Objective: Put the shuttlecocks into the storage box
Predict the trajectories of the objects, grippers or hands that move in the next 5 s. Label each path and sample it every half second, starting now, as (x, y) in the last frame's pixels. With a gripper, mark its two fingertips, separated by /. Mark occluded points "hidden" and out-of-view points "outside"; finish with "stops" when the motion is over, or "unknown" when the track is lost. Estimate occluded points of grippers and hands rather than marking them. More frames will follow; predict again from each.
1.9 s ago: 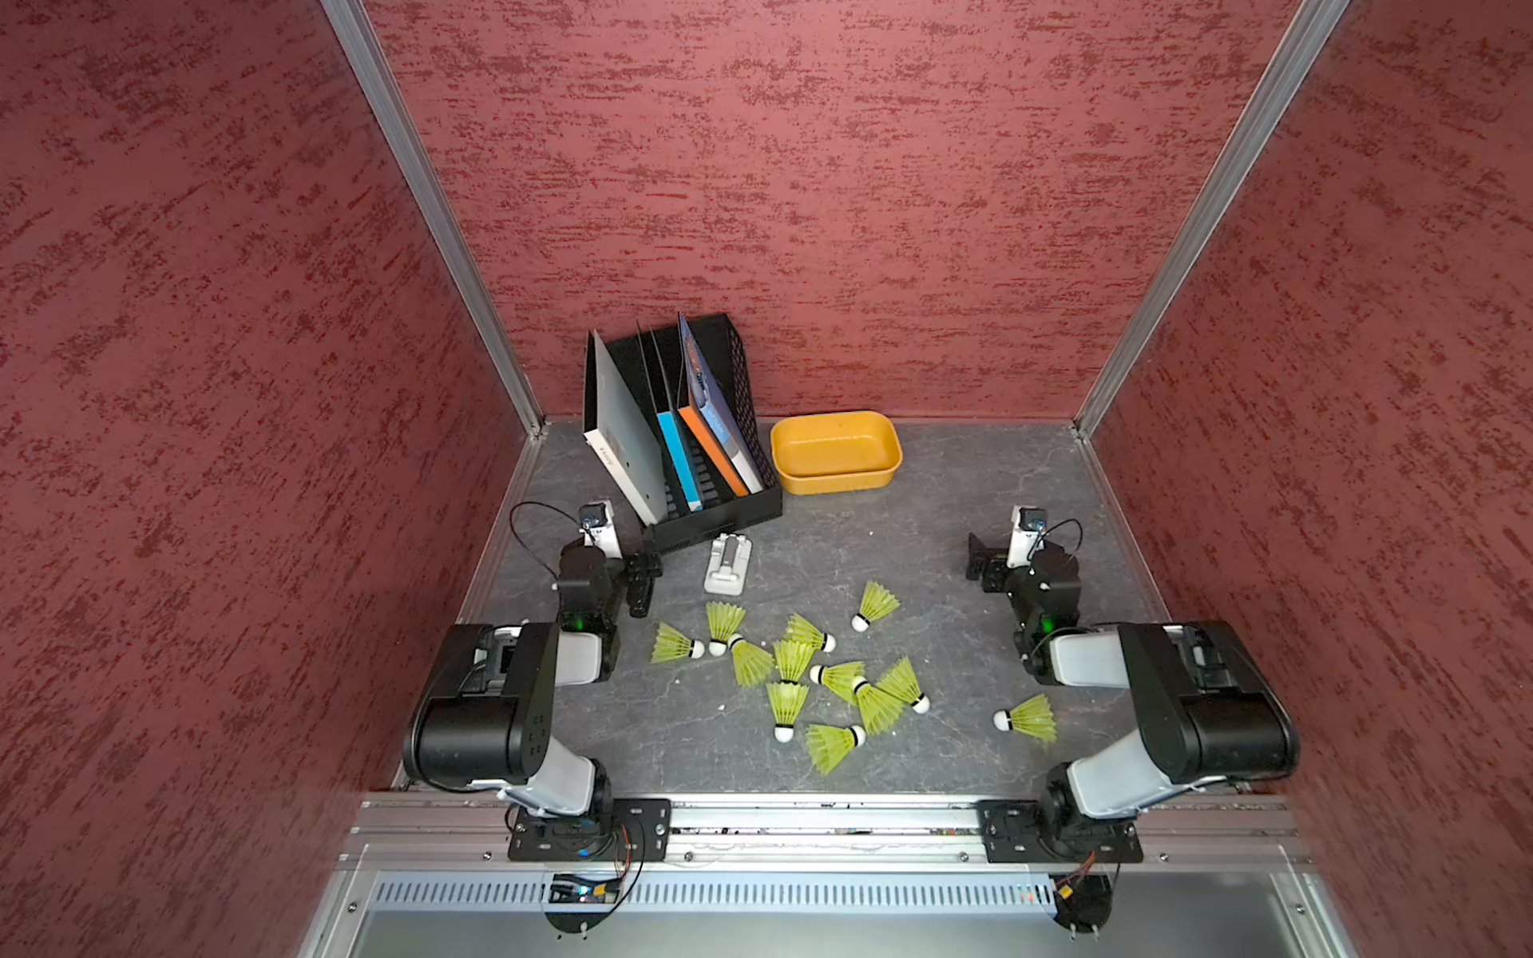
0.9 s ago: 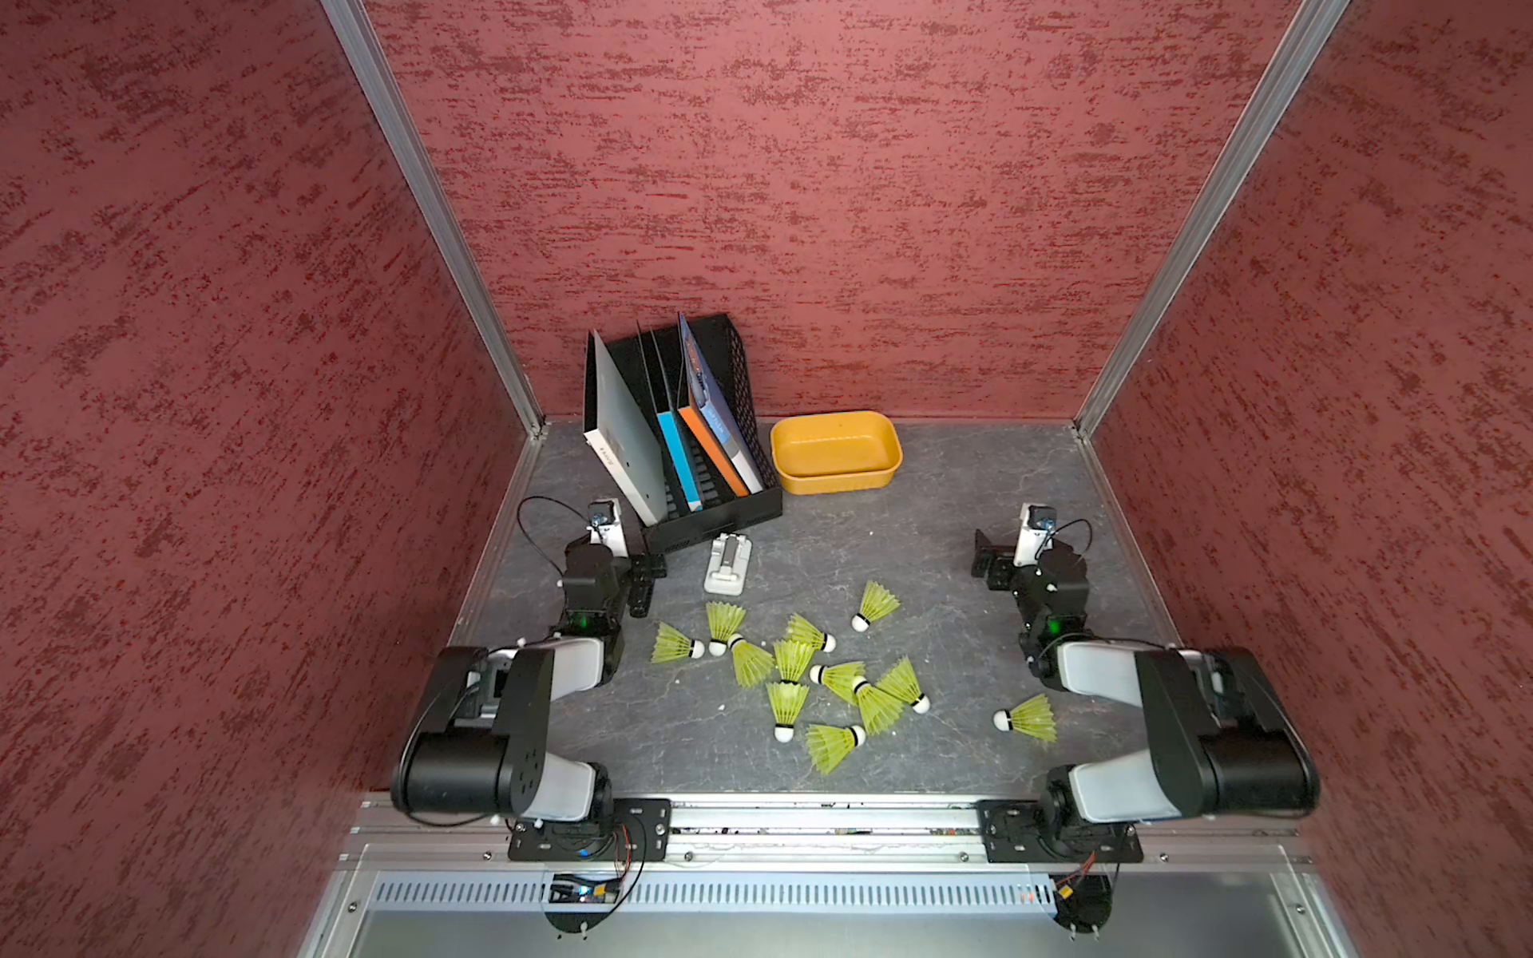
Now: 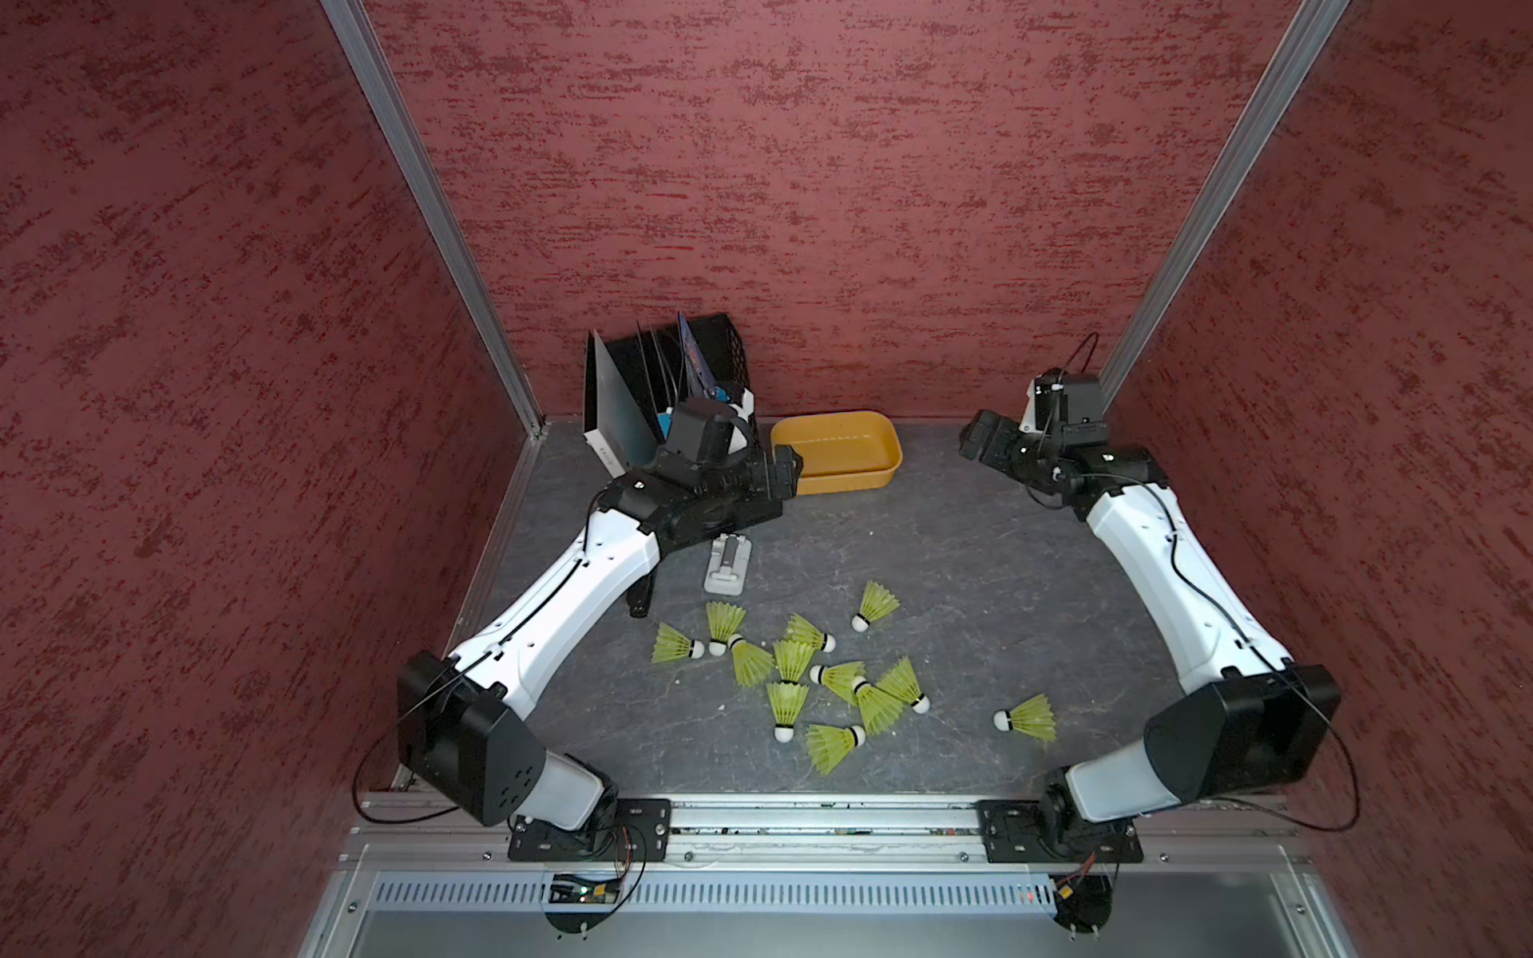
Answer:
yellow storage box: (836, 450) (836, 450) (836, 450) (836, 450) (833, 448) (848, 470) (868, 503) (878, 535) (865, 551) (853, 556) (847, 556)
robot's left gripper: (739, 461)/(797, 459) (775, 464)/(831, 456) (782, 453)/(834, 438) (790, 466)/(840, 448) (791, 467)/(840, 449) (783, 481)/(832, 465) (786, 498)/(835, 485) (788, 533)/(839, 525) (765, 579)/(820, 579) (743, 601)/(798, 601) (735, 615)/(791, 615)
robot's right gripper: (966, 432)/(1020, 457) (920, 443)/(958, 458) (892, 449)/(921, 460) (885, 447)/(907, 456) (897, 450)/(900, 451) (908, 467)/(911, 468) (936, 502)/(940, 504) (950, 547)/(953, 549) (936, 567)/(940, 569) (919, 573)/(922, 575) (912, 575)/(915, 576)

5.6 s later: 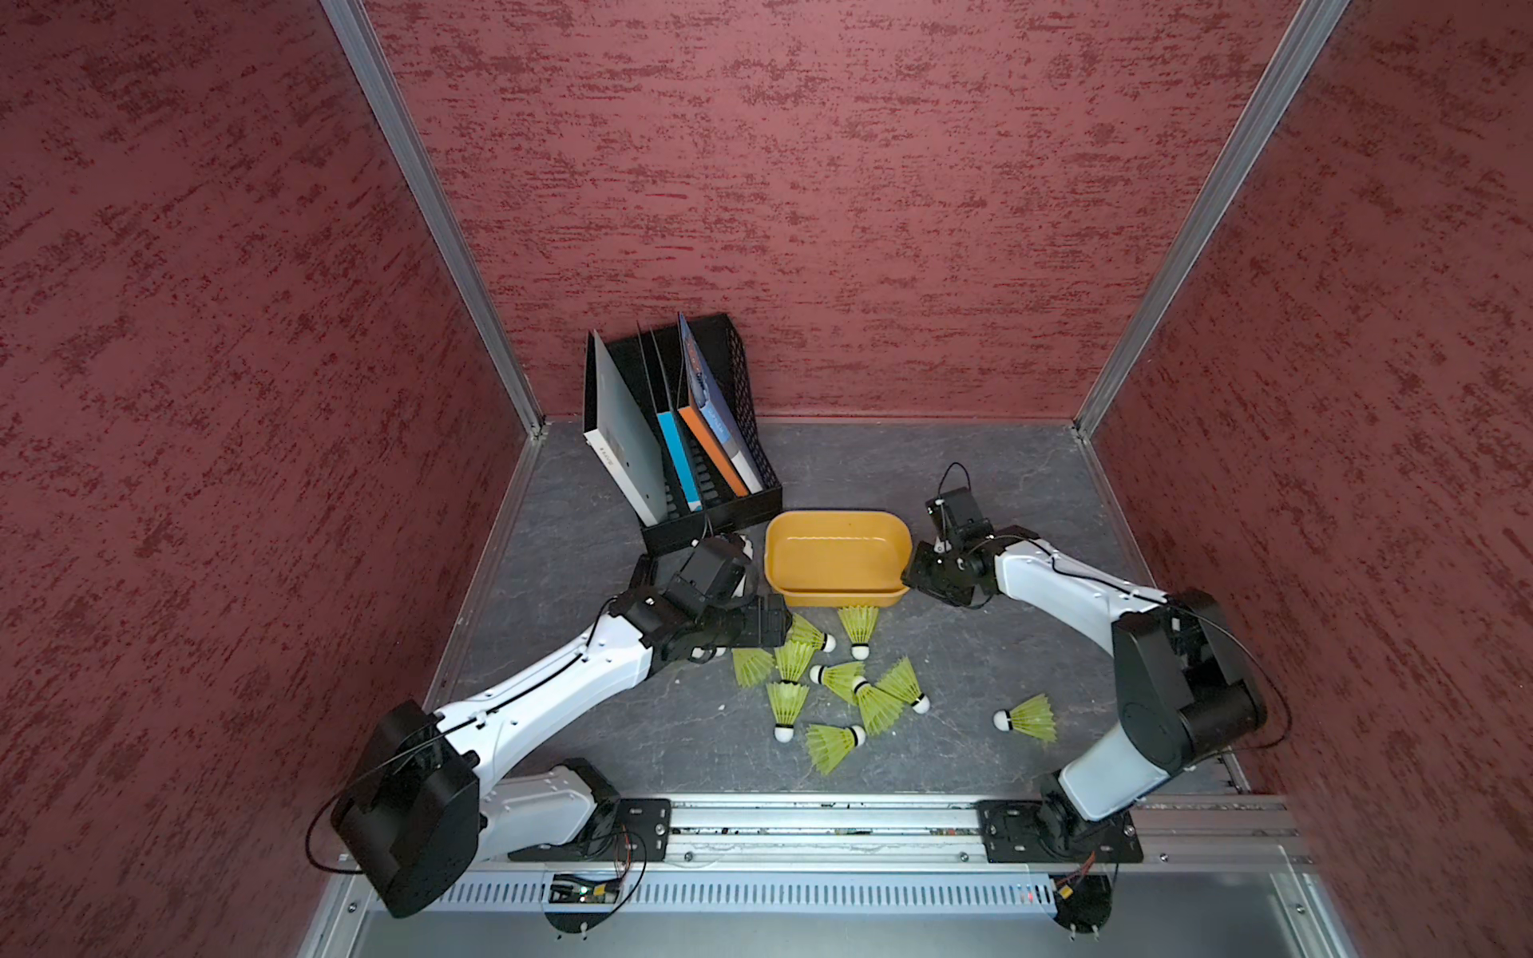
robot's left gripper: (735, 622)/(790, 621) (743, 625)/(796, 628) (775, 640)/(824, 659) (782, 648)/(828, 672) (778, 694)/(819, 722) (782, 694)/(824, 720) (784, 691)/(826, 717) (783, 688)/(826, 714) (782, 624)/(828, 633) (766, 563)/(812, 561) (772, 561)/(817, 558)
robot's right gripper: (902, 575)/(928, 587) (913, 576)/(942, 587) (925, 665)/(953, 669) (929, 719)/(960, 717) (907, 712)/(938, 708) (906, 710)/(933, 705) (903, 698)/(923, 695) (906, 691)/(924, 688) (894, 635)/(912, 634) (862, 582)/(879, 584) (863, 569)/(879, 570)

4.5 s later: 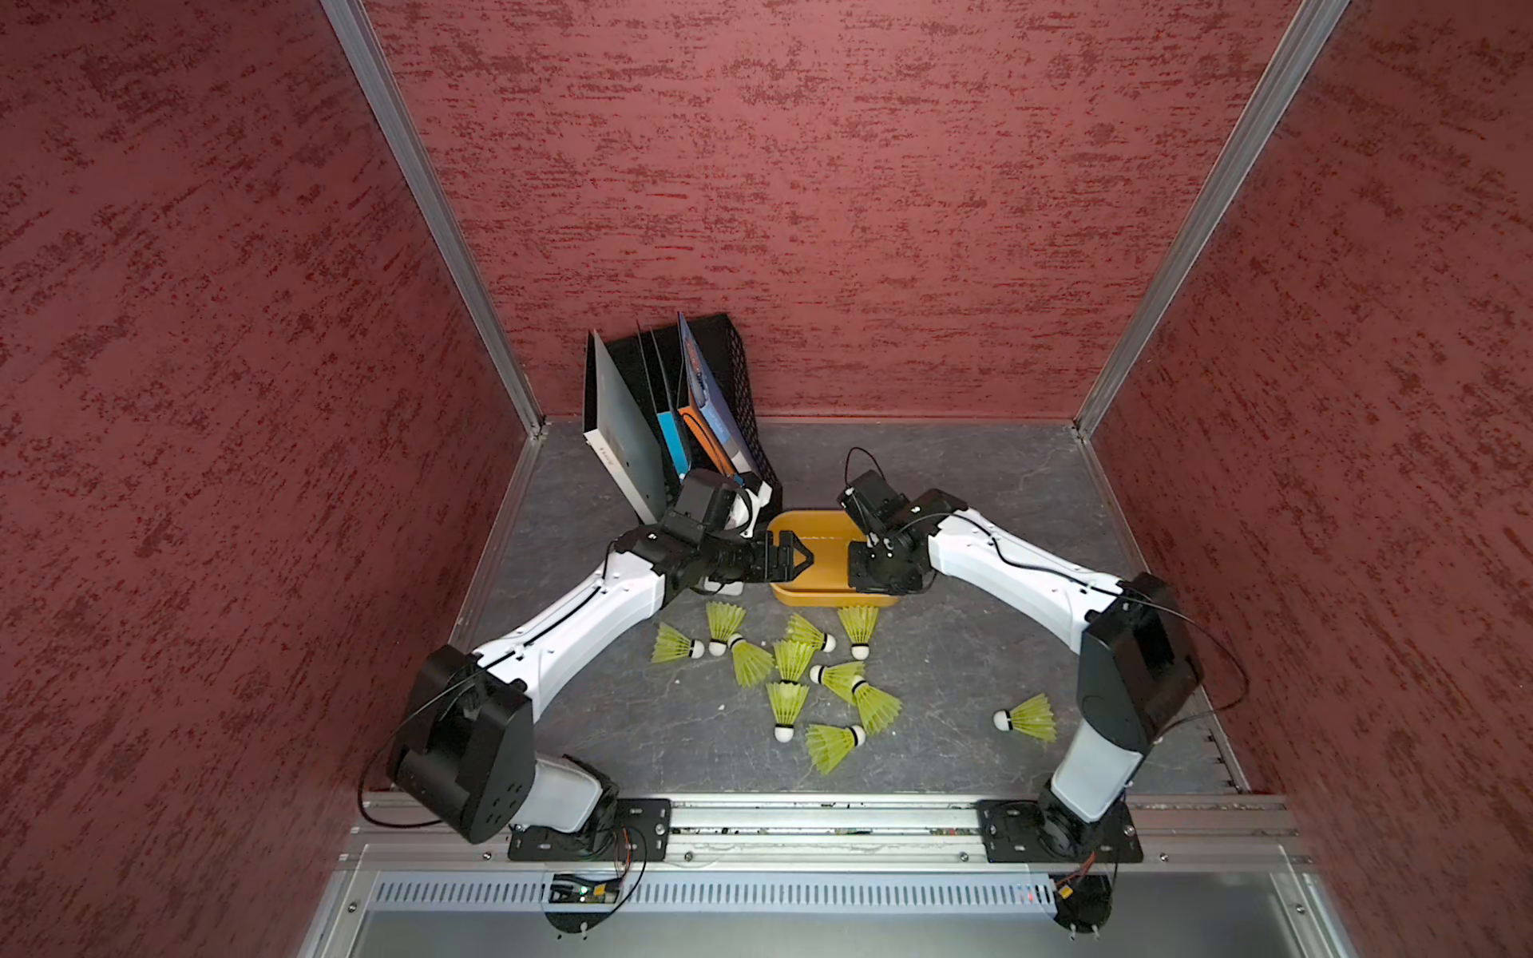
robot's left gripper: (766, 563)/(812, 561) (772, 561)/(817, 558) (775, 561)/(819, 556) (779, 562)/(823, 557) (779, 562)/(823, 557) (779, 563)/(824, 558) (776, 578)/(823, 577) (769, 656)/(821, 670) (756, 720)/(804, 739) (753, 732)/(789, 744) (769, 733)/(797, 743)
robot's right gripper: (862, 582)/(879, 584) (863, 569)/(879, 570) (869, 563)/(885, 563) (876, 564)/(892, 564) (881, 567)/(903, 567) (879, 566)/(905, 566) (876, 541)/(912, 545) (870, 592)/(927, 598) (893, 687)/(941, 687) stops

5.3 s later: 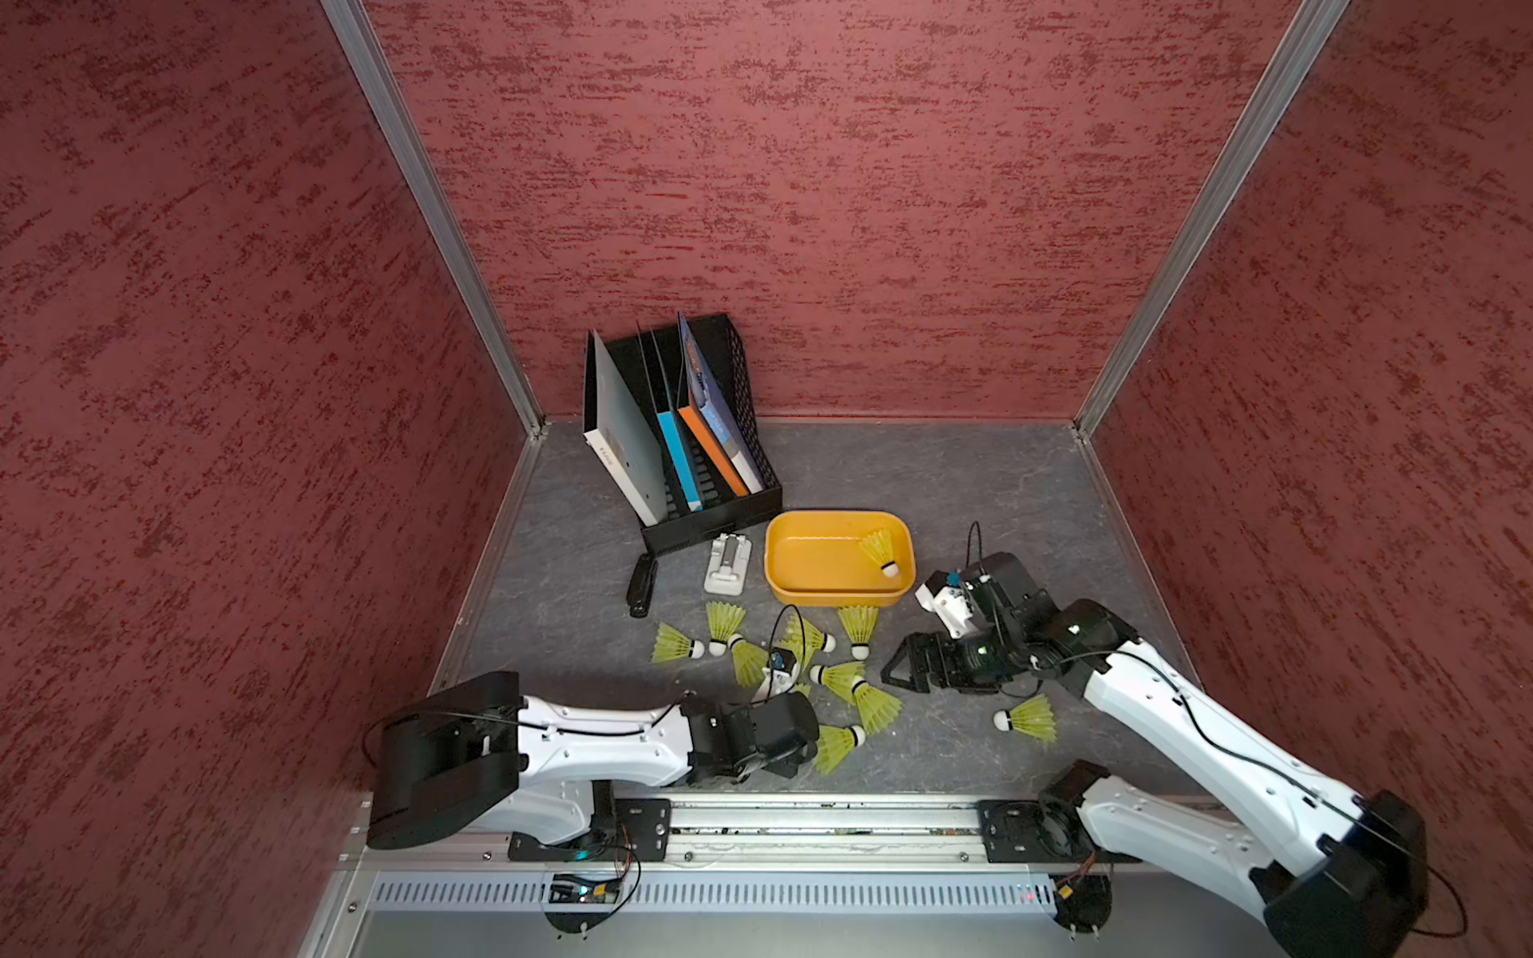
yellow shuttlecock: (786, 709) (786, 709) hidden hidden (798, 575) hidden hidden hidden hidden hidden hidden
robot's left gripper: (779, 730)/(800, 736) (782, 728)/(799, 734) (782, 725)/(799, 730) (792, 651)/(809, 653) (791, 583)/(806, 582) (794, 568)/(810, 567) (791, 569)/(806, 569) stops
robot's right gripper: (883, 679)/(931, 681) (880, 673)/(927, 674) (876, 665)/(922, 666) (858, 640)/(897, 640) (841, 596)/(883, 599) (849, 552)/(896, 563) (854, 538)/(898, 556) (857, 532)/(899, 552) stops

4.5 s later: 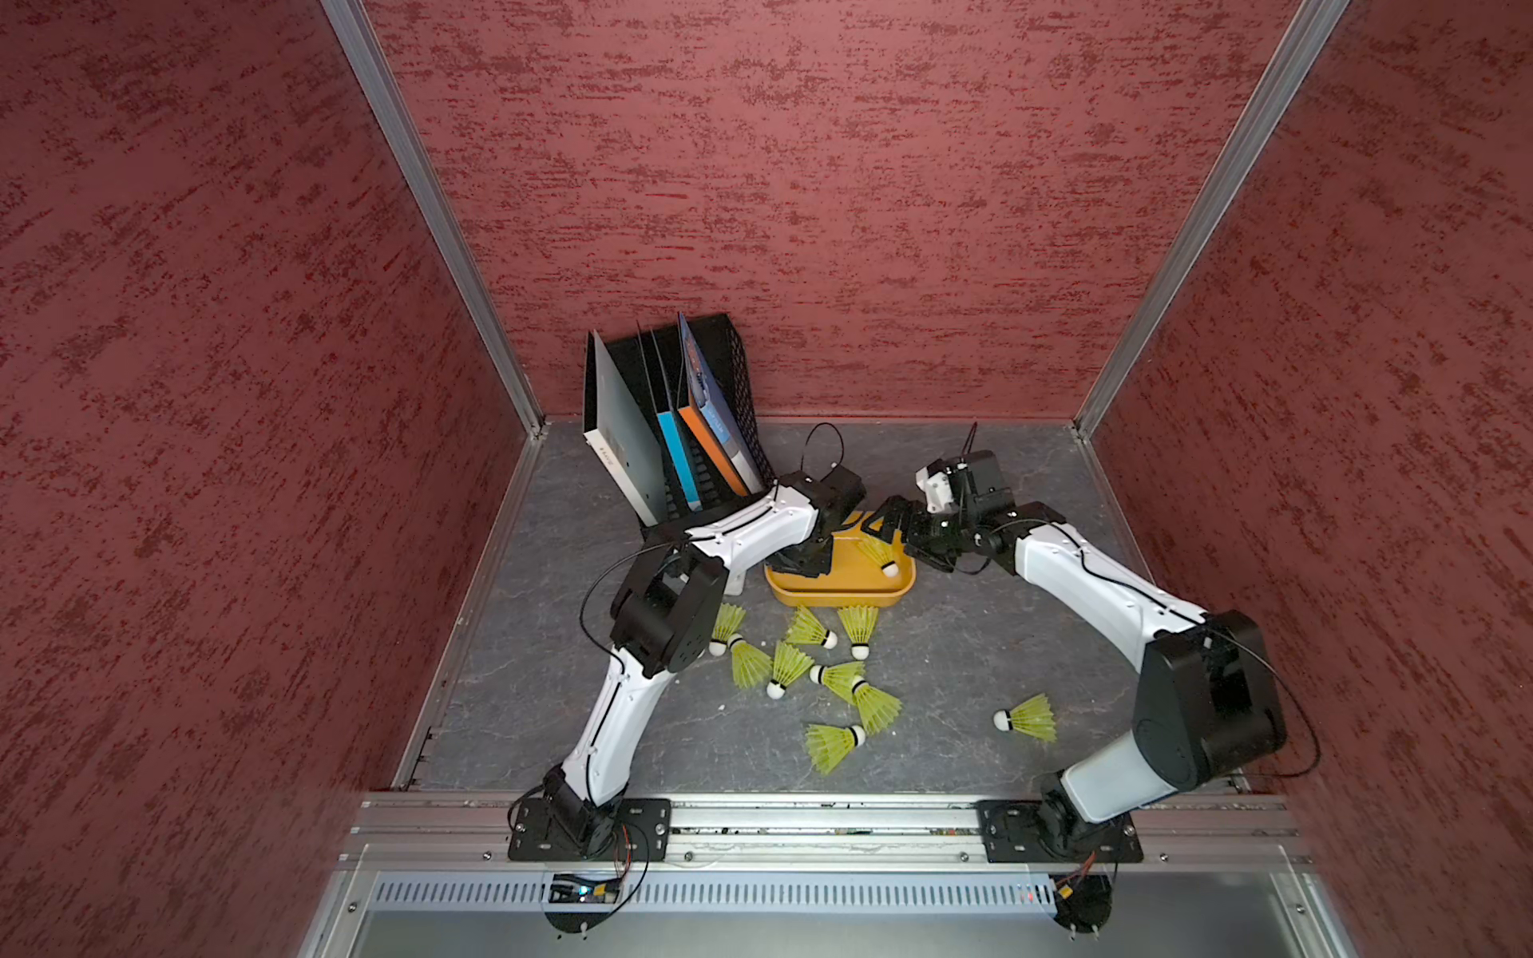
robot's left gripper: (782, 566)/(799, 568) (781, 566)/(798, 569) (778, 566)/(802, 570) (785, 556)/(815, 561) (766, 553)/(821, 556) (754, 592)/(815, 593) (753, 651)/(808, 653) (750, 657)/(804, 657) stops
robot's right gripper: (865, 525)/(905, 548) (864, 525)/(905, 548) (864, 525)/(905, 548) (868, 524)/(908, 546) (864, 566)/(911, 579) (863, 632)/(909, 636) (858, 647)/(893, 649) (848, 646)/(876, 647) stops

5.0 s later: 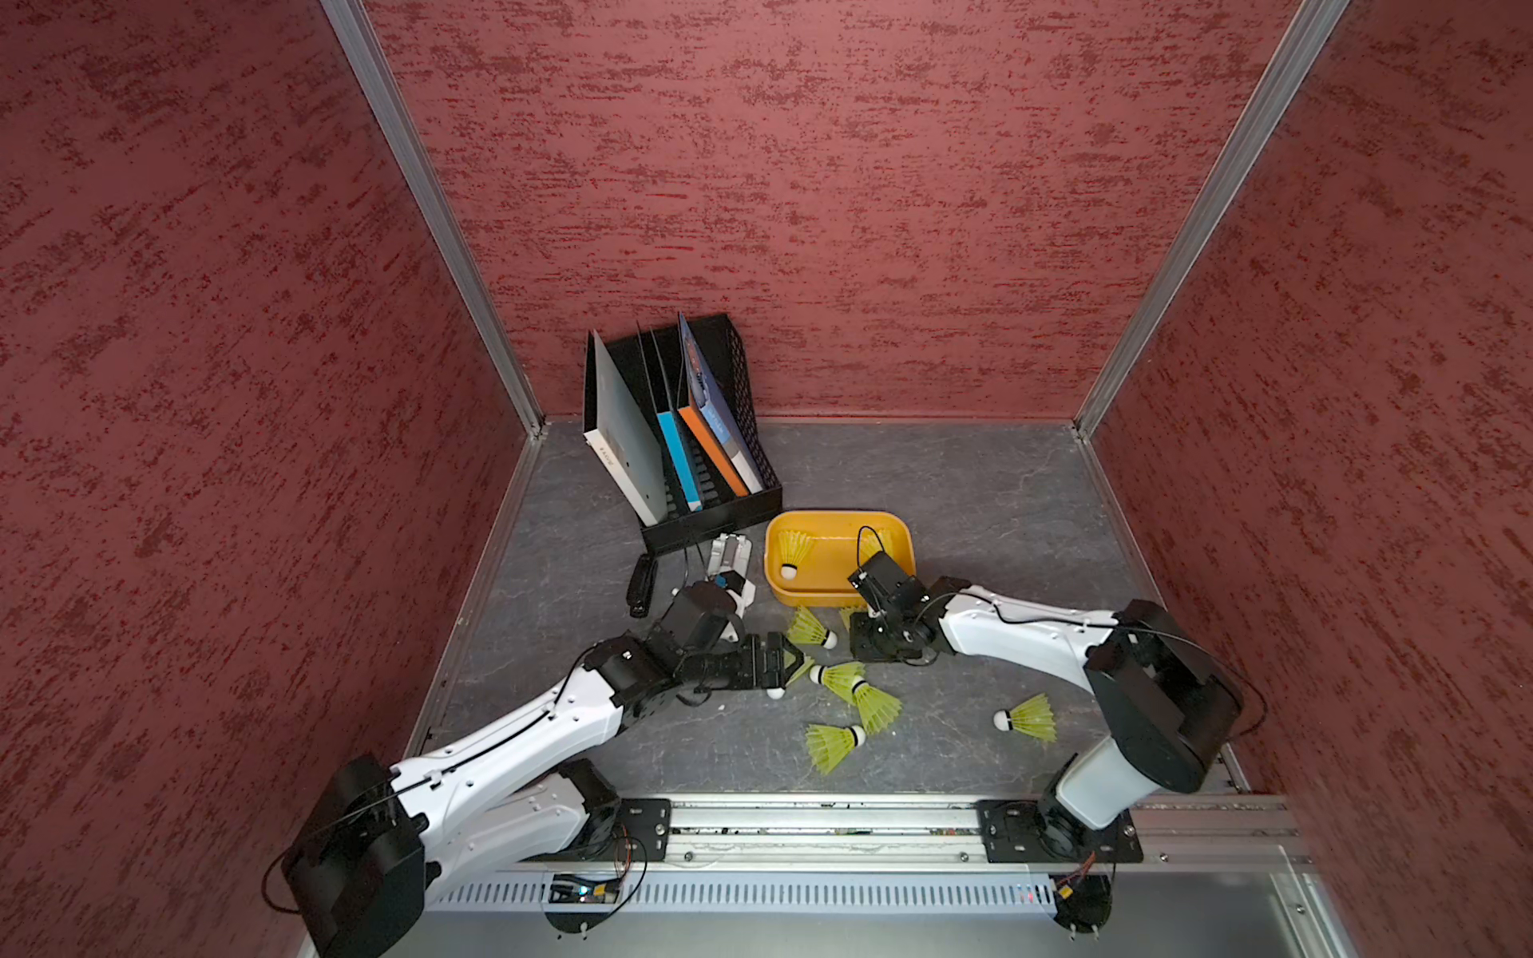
yellow shuttlecock: (860, 630) (865, 627) (886, 632) (857, 579) hidden hidden hidden hidden hidden hidden hidden
robot's left gripper: (751, 663)/(802, 660) (756, 662)/(804, 657) (769, 653)/(816, 647) (772, 594)/(814, 579) (762, 569)/(802, 549) stops
robot's right gripper: (853, 648)/(867, 648) (861, 648)/(876, 648) (880, 657)/(896, 656) (849, 587)/(863, 585) (839, 569)/(853, 567) (841, 572)/(855, 570) (853, 567)/(867, 565) stops

